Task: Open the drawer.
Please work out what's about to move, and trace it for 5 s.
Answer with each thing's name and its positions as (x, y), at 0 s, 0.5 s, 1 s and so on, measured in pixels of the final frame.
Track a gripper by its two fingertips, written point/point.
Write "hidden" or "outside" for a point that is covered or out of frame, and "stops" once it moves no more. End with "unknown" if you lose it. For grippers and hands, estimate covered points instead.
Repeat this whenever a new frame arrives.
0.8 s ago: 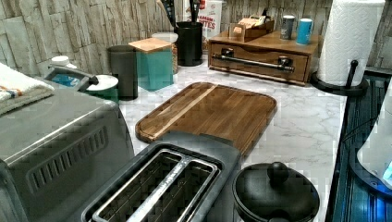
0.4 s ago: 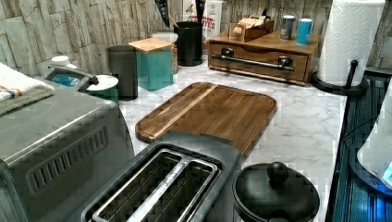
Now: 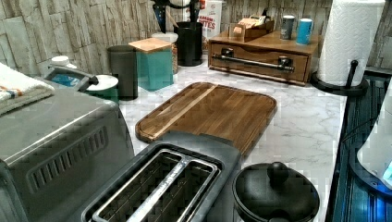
wooden drawer with metal bar handle: (263, 55) (263, 55) (263, 55) (263, 55) (263, 55) (263, 55) (263, 55) (263, 55) (263, 56) (260, 58) (254, 65)
robot gripper: (164, 33)/(194, 29) (188, 42)/(210, 39) (207, 40)/(226, 35) (225, 41)/(241, 34) (231, 50)/(246, 41) (234, 63)/(248, 53) (236, 75)/(248, 64) (235, 75)/(249, 64) (239, 80)/(252, 68) (236, 82)/(251, 70) (224, 91)/(241, 78)

